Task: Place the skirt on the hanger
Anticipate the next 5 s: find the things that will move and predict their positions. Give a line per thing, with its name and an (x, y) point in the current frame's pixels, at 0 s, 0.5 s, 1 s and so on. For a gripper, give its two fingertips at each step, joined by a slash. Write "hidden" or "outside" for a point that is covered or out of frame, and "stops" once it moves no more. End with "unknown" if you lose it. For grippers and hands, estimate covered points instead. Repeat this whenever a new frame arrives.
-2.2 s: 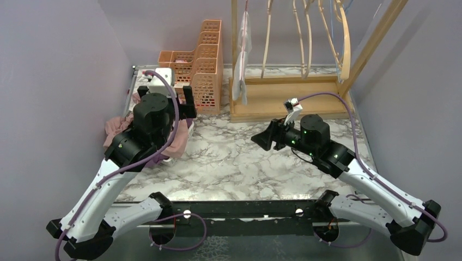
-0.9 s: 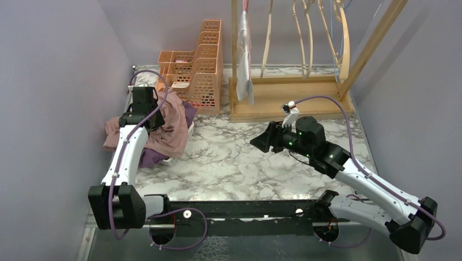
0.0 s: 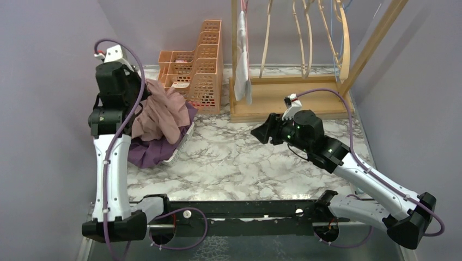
pink pleated skirt: (157, 112) (180, 120) (201, 143) (209, 153) (209, 153) (219, 154) (235, 157) (248, 159) stops
robot's left gripper: (145, 84)/(145, 84) (194, 81)/(194, 81) (247, 134)/(248, 134) (230, 133)/(239, 134) (216, 159)/(223, 159) (202, 158)/(204, 158) (203, 149)/(206, 149) (235, 153)/(245, 158) (256, 166)/(261, 169) (247, 161)/(247, 161) (248, 158)/(259, 163)
robot's right gripper: (252, 131)/(262, 130) (257, 122)/(268, 122) (266, 129)/(278, 132) (257, 145)/(270, 146) (250, 164)/(258, 162) (258, 159)/(258, 159) (287, 151)/(288, 151) (283, 130)/(283, 130) (283, 131)/(283, 131) stops

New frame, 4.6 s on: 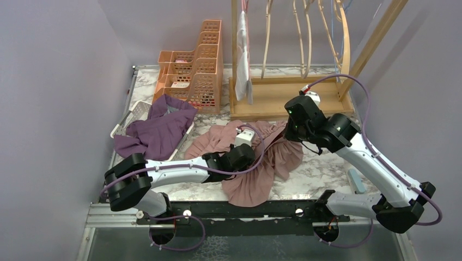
pink pleated skirt: (247, 158) (247, 159) (248, 158) (249, 157) (251, 156) (268, 150) (260, 171) (257, 179) (258, 180) (262, 162) (254, 153)
robot's left gripper: (246, 159)/(248, 160) (249, 158)/(259, 163) (255, 160)/(257, 160) (253, 158)/(256, 159) (253, 150)/(253, 150) (234, 140)/(234, 140) (218, 158)/(230, 160) (228, 162)/(241, 160) (236, 168)/(237, 168) (234, 123)/(234, 123) (226, 124)/(226, 124)
robot's right gripper: (285, 132)/(285, 132) (284, 134)/(284, 134) (284, 134)/(284, 134) (284, 133)/(285, 133) (287, 131)/(287, 131) (297, 115)/(297, 115) (280, 154)/(280, 154) (278, 146)/(278, 146) (283, 142)/(283, 142) (303, 120)/(303, 120) (299, 136)/(299, 136)

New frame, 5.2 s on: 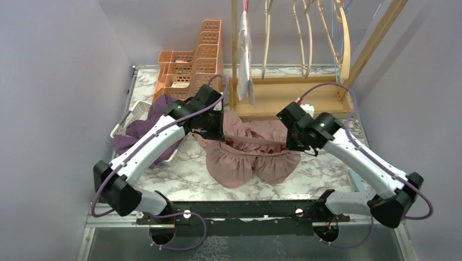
blue wire hanger: (337, 32) (337, 32) (337, 32) (337, 32) (337, 32) (337, 32) (337, 32) (336, 32) (336, 33) (341, 32) (354, 35)
robot's left gripper: (223, 139)/(223, 139) (222, 151)/(225, 151) (218, 142)/(227, 142) (212, 118)/(230, 120) (213, 107)/(231, 110) (217, 109)/(235, 111) (218, 111)/(236, 113) stops
robot's right gripper: (292, 147)/(292, 147) (282, 154)/(284, 154) (279, 130)/(291, 129) (288, 75)/(304, 75) (322, 26)/(346, 29) (380, 11)/(399, 18) (347, 24)/(359, 27) (338, 26)/(352, 29) (329, 28)/(342, 32) (331, 35)/(332, 35) (346, 29)/(346, 29)

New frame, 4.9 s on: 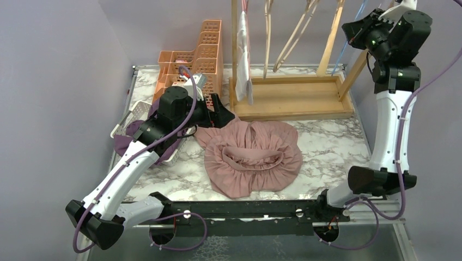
blue wire hanger: (351, 32) (375, 56) (326, 78) (282, 102) (260, 125) (255, 137) (253, 140) (252, 140) (254, 140) (265, 141) (275, 151)
robot's left gripper: (217, 113)/(234, 115) (213, 106)/(232, 110) (203, 80)/(224, 90) (207, 65)/(226, 82) (230, 102)/(237, 125) (233, 118)/(234, 129) (234, 130)/(234, 130) (232, 129)/(232, 129) (232, 129)/(232, 129) (221, 124)/(227, 136) (212, 140)/(222, 142)
robot's right gripper: (345, 25)/(345, 25) (357, 64)/(357, 64) (334, 96)/(335, 95) (291, 132)/(291, 132) (270, 139)/(270, 139) (264, 148)/(264, 148) (264, 151)/(264, 144) (246, 125)/(250, 114) (237, 125)/(237, 125) (258, 129)/(258, 128) (267, 147)/(267, 146)

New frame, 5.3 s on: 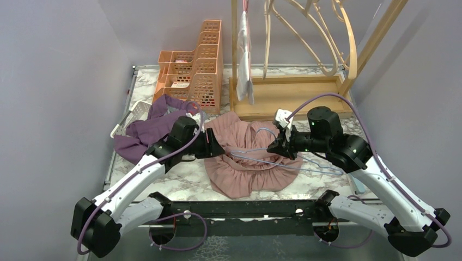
pink pleated skirt: (250, 155) (250, 155) (250, 155) (253, 155) (250, 158) (248, 159) (248, 159) (247, 160) (245, 161) (244, 158) (238, 157)
blue wire hanger: (281, 156) (279, 156) (277, 156) (263, 154) (254, 156) (250, 157) (250, 158) (248, 159) (246, 158) (236, 149) (232, 138)
robot's left gripper: (217, 153)/(225, 152) (223, 156)/(228, 155) (226, 154)/(226, 154) (235, 149)/(235, 149) (241, 150)/(243, 150) (224, 130)/(237, 143) (228, 146)/(230, 158) (234, 155)/(234, 158) (241, 158)/(241, 159) (237, 147)/(237, 148) (229, 134)/(230, 135)
robot's right gripper: (267, 149)/(268, 148) (266, 151)/(267, 150) (263, 151)/(263, 150) (255, 148)/(256, 147) (246, 150)/(246, 149) (244, 152)/(244, 151) (243, 153)/(243, 152) (242, 154)/(242, 154) (240, 154)/(240, 153) (250, 145)/(253, 136) (267, 142)/(273, 142)

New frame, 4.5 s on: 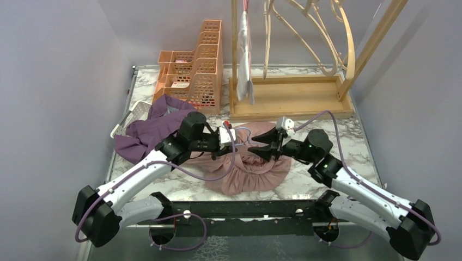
pink pleated skirt: (244, 159) (239, 157) (232, 157) (228, 156) (227, 156) (230, 157) (238, 160) (244, 161) (249, 163) (255, 166) (256, 161)
blue wire hanger: (237, 150) (232, 139) (229, 135) (225, 139) (225, 141) (230, 141) (236, 142) (236, 142) (249, 145) (261, 144) (256, 137)
robot's left gripper: (238, 149)/(238, 149) (229, 135)/(230, 135) (228, 135)/(228, 135) (218, 144)/(218, 145) (215, 145)/(215, 146) (222, 146)/(223, 147) (232, 143)/(232, 143) (235, 142)/(235, 143) (233, 141)/(234, 145) (222, 134)/(226, 148) (230, 119)/(234, 140)
robot's right gripper: (248, 147)/(251, 138) (267, 139)/(274, 139) (264, 154)/(265, 154) (276, 136)/(277, 136) (283, 133)/(284, 134) (267, 134)/(267, 134) (262, 134)/(266, 130) (254, 140)/(256, 128) (251, 141)/(251, 141) (267, 141)/(267, 141) (260, 132)/(260, 131)

